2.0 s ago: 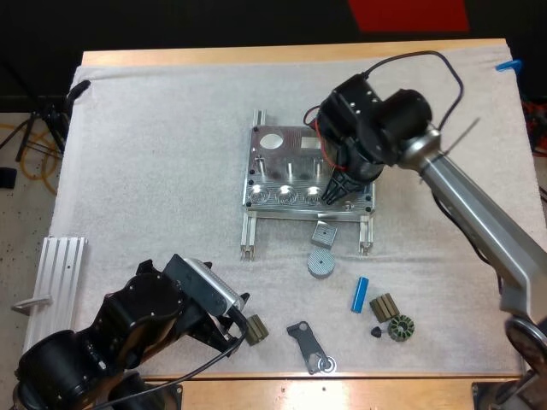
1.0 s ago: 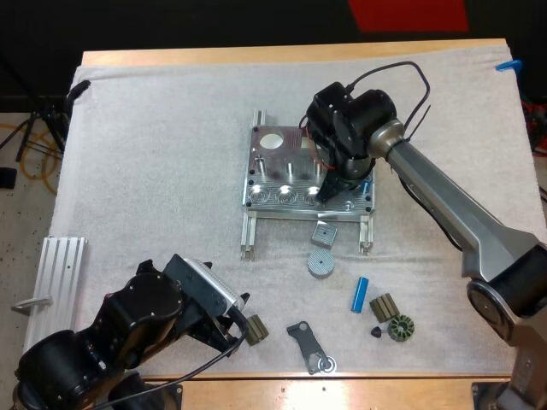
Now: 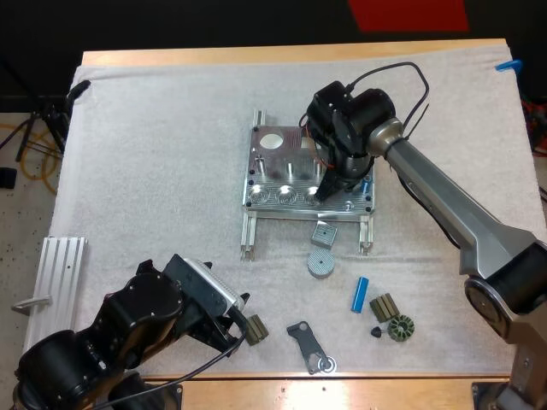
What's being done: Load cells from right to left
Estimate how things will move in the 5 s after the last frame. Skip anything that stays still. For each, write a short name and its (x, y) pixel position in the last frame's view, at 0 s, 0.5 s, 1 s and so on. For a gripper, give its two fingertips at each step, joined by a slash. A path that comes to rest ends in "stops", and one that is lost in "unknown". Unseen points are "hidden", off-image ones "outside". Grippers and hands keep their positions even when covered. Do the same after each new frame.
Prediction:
robot's right gripper: (341, 183)/(346, 172) (339, 184)/(344, 174) (330, 186)/(340, 164) (342, 172)/(353, 148) (344, 174)/(354, 151) (348, 176)/(358, 153) (348, 173)/(358, 150) (347, 161)/(361, 137) (360, 188)/(378, 163) (387, 196)/(407, 169) (428, 252)/(450, 226)

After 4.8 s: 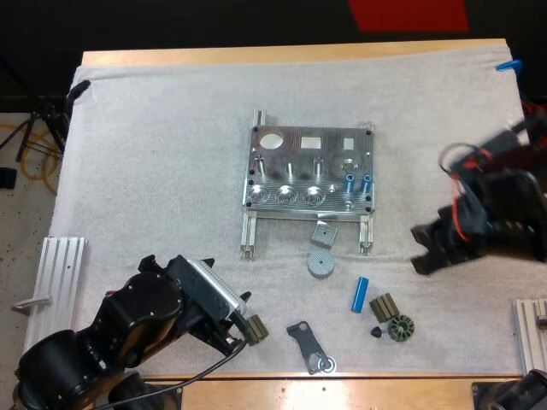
robot's left gripper: (216, 267)/(252, 293) (222, 266)/(257, 292) (241, 267)/(274, 296) (281, 272)/(314, 295) (322, 285)/(356, 304) (333, 291)/(367, 308) (339, 297)/(372, 314) (347, 297)/(380, 312) (358, 298)/(388, 312) (354, 296)/(385, 310) (355, 298)/(381, 311)
robot's right gripper: (411, 234)/(432, 208) (441, 274)/(465, 249) (449, 294)/(472, 268) (454, 289)/(477, 265) (462, 284)/(487, 260) stops

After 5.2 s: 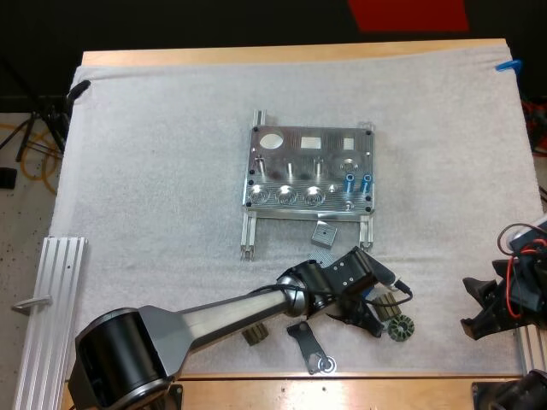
blue cylindrical battery cell: (362, 294) hidden hidden (333, 278) (316, 282) (320, 290) (327, 290) (328, 288) stops
robot's left gripper: (362, 307)/(373, 313) (346, 299)/(355, 308) (341, 279)/(349, 290) (325, 277)/(332, 290) (305, 282)/(312, 296) (309, 289)/(316, 304) (317, 289)/(323, 303) (321, 286)/(327, 300) (323, 284)/(329, 299) (323, 284)/(329, 299) (321, 279)/(332, 305)
robot's right gripper: (463, 286)/(487, 260) (462, 286)/(487, 261) (447, 292)/(468, 265) (423, 300)/(440, 272) (385, 308)/(396, 283) (358, 295)/(371, 270) (340, 283)/(352, 261) (338, 284)/(348, 264) (336, 284)/(345, 268) (339, 279)/(343, 272) (339, 279)/(343, 271)

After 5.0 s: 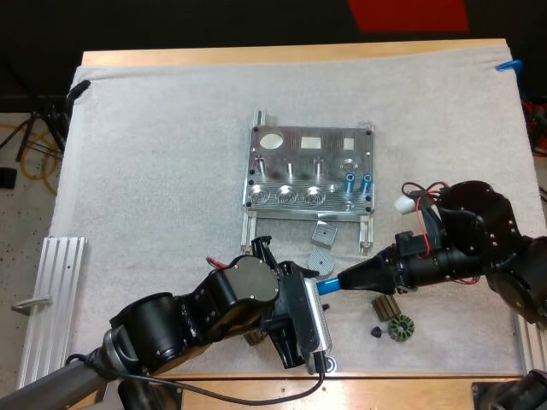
blue cylindrical battery cell: (331, 285) (333, 279) (346, 279) (362, 275) (379, 256) (384, 226) (364, 192) hidden hidden hidden hidden
robot's left gripper: (320, 277)/(333, 307) (315, 267)/(340, 306) (265, 259)/(300, 286) (248, 235)/(286, 250) (257, 235)/(295, 250) (254, 246)/(291, 260) (255, 243)/(292, 256) stops
robot's right gripper: (339, 279)/(343, 271) (340, 273)/(344, 265) (356, 277)/(362, 268) (362, 275)/(368, 265) (382, 258)/(390, 247) (384, 225)/(392, 214) (362, 188)/(369, 175) (349, 167)/(355, 155) (332, 174)/(338, 163) (327, 180)/(332, 170) (328, 179)/(333, 169)

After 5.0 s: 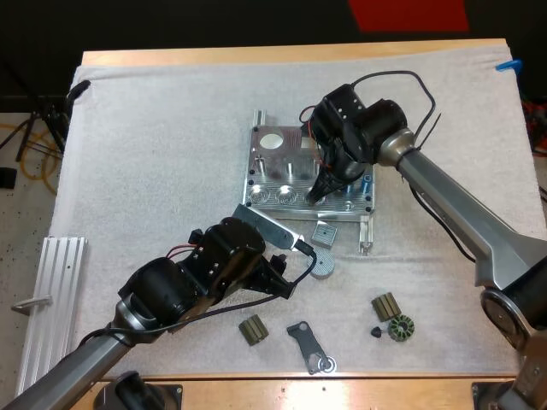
robot's left gripper: (256, 241)/(293, 254) (256, 241)/(293, 254) (256, 241)/(293, 254) (256, 241)/(293, 254) (256, 241)/(293, 254) (256, 241)/(293, 254) (257, 240)/(294, 254) (257, 240)/(294, 254) (259, 237)/(295, 253) (252, 211)/(285, 233) (193, 178)/(229, 194)
robot's right gripper: (328, 179)/(333, 169) (329, 179)/(334, 169) (332, 182)/(337, 172) (331, 181)/(336, 171) (328, 182)/(333, 172) (322, 179)/(327, 169) (322, 179)/(327, 169) (321, 170)/(332, 150) (334, 175)/(346, 154) (356, 174)/(370, 152) (431, 175)/(452, 157)

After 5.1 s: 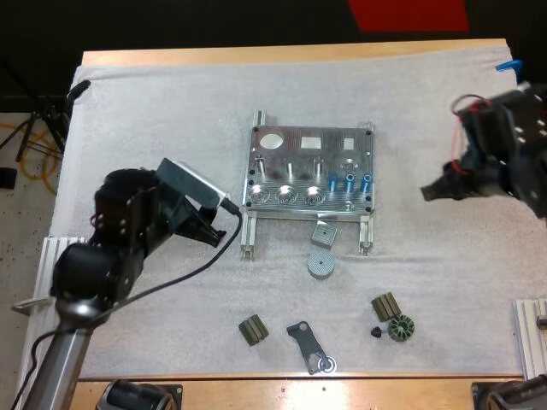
robot's left gripper: (186, 172)/(223, 189) (156, 185)/(199, 205) (104, 240)/(154, 259) (92, 298)/(140, 313) (105, 313)/(149, 324) (119, 295)/(162, 305) (136, 293)/(176, 304) stops
robot's right gripper: (443, 178)/(466, 160) (474, 217)/(501, 199) (492, 249)/(522, 233) (514, 269)/outside (522, 305)/outside (518, 302)/outside (485, 300)/(513, 288) stops

